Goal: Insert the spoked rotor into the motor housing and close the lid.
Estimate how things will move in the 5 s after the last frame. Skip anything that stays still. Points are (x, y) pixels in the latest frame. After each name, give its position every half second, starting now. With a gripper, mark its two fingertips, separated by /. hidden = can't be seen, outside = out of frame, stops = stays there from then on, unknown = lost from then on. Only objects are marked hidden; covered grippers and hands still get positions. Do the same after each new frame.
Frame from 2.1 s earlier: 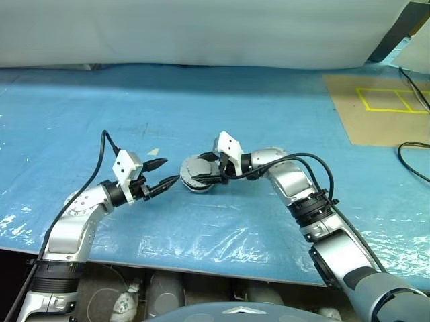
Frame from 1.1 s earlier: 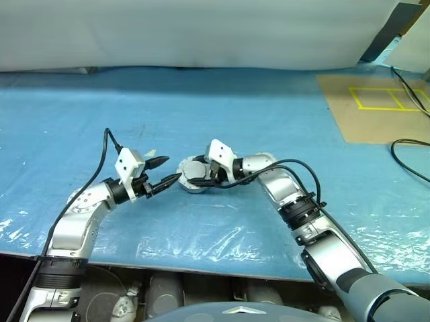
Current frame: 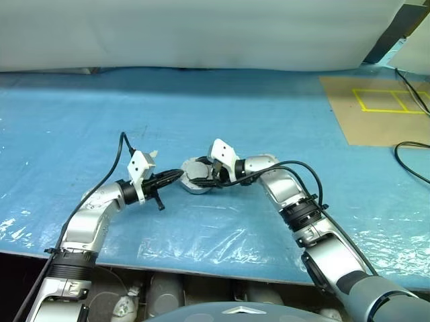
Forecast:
round gray lid: (198, 173) (200, 172) (200, 172) (200, 172) (201, 172) (201, 172) (200, 171) (196, 170) (196, 146) (192, 131) (190, 130)
gray motor housing: (198, 178) (200, 177) (200, 177) (200, 177) (201, 177) (201, 177) (201, 174) (197, 173) (197, 148) (193, 135) (191, 135)
left gripper: (181, 170)/(184, 172) (185, 170)/(188, 172) (186, 172)/(189, 173) (186, 170)/(189, 172) (187, 169)/(189, 171) (187, 168)/(189, 170) (185, 168)/(188, 169) (187, 147)/(190, 148) (167, 142)/(170, 140) (163, 140)/(159, 129) (173, 144)/(172, 130)
right gripper: (195, 160)/(189, 180) (197, 160)/(191, 180) (197, 160)/(190, 180) (205, 164)/(197, 178) (213, 171)/(207, 173) (210, 177)/(204, 174) (216, 174)/(212, 170) (212, 174)/(209, 170) (214, 154)/(211, 148) (212, 142)/(208, 135) (210, 141)/(206, 133)

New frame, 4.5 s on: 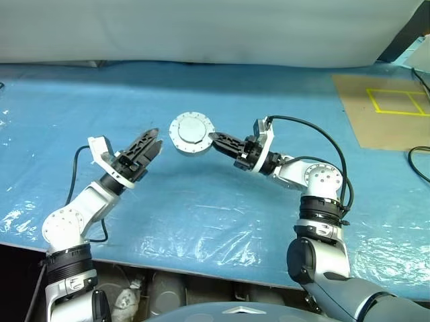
round gray lid: (192, 131) (190, 130) (188, 129) (187, 131) (189, 132) (189, 131) (187, 129) (187, 131) (186, 132) (185, 130) (167, 121)
gray motor housing: (193, 135) (191, 135) (189, 134) (188, 136) (190, 137) (190, 136) (188, 134) (188, 135) (187, 135) (186, 133) (167, 125)
left gripper: (163, 140)/(159, 129) (173, 144)/(172, 130) (179, 144)/(181, 129) (172, 138)/(171, 124) (175, 140)/(176, 126) (175, 139)/(177, 125) (173, 136)/(175, 121) (171, 133)/(171, 122) (169, 133)/(170, 123) (168, 129)/(168, 120) (150, 121)/(148, 113)

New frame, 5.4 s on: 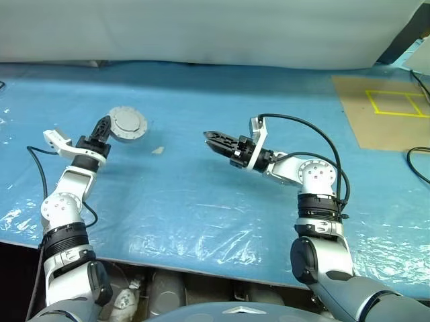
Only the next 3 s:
round gray lid: (127, 122) (113, 140) (106, 142) (103, 143) stops
gray motor housing: (128, 126) (114, 144) (108, 146) (106, 148) stops
left gripper: (112, 124)/(109, 115) (101, 141)/(98, 133) (65, 148)/(62, 140) (71, 145)/(70, 139) (118, 144)/(123, 146) (166, 144)/(176, 152) (185, 144)/(198, 154)
right gripper: (205, 141)/(203, 133) (204, 144)/(200, 137) (205, 144)/(201, 137) (221, 141)/(214, 136) (230, 142)/(220, 143) (239, 142)/(227, 150) (241, 143)/(228, 152)

